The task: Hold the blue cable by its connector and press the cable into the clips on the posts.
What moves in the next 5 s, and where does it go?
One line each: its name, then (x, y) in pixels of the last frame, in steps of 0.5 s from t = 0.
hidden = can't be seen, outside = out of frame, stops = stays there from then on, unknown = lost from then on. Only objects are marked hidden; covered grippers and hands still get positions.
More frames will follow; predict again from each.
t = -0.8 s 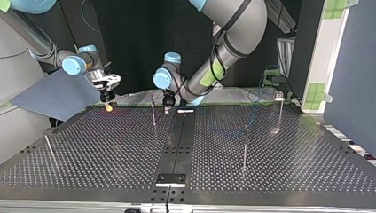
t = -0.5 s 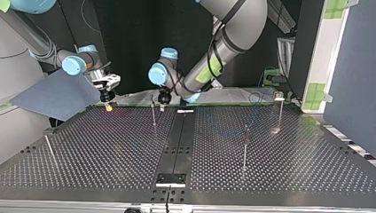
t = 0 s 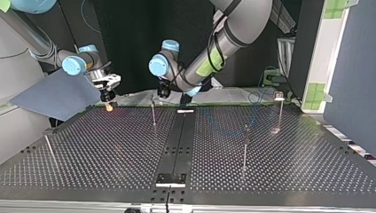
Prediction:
blue cable: (206, 111) (206, 110) (206, 109) (206, 109) (206, 109) (206, 109) (206, 109) (205, 109) (203, 110) (201, 110) (198, 110)
robot's left gripper: (163, 101) (156, 96) (154, 93) (154, 93) (150, 90) (158, 90) (169, 94) (179, 94) (189, 83) (200, 75) (210, 61)
robot's right gripper: (113, 106) (113, 105) (113, 105) (113, 105) (113, 105) (113, 105) (114, 105) (114, 105) (114, 105) (108, 109) (99, 115)

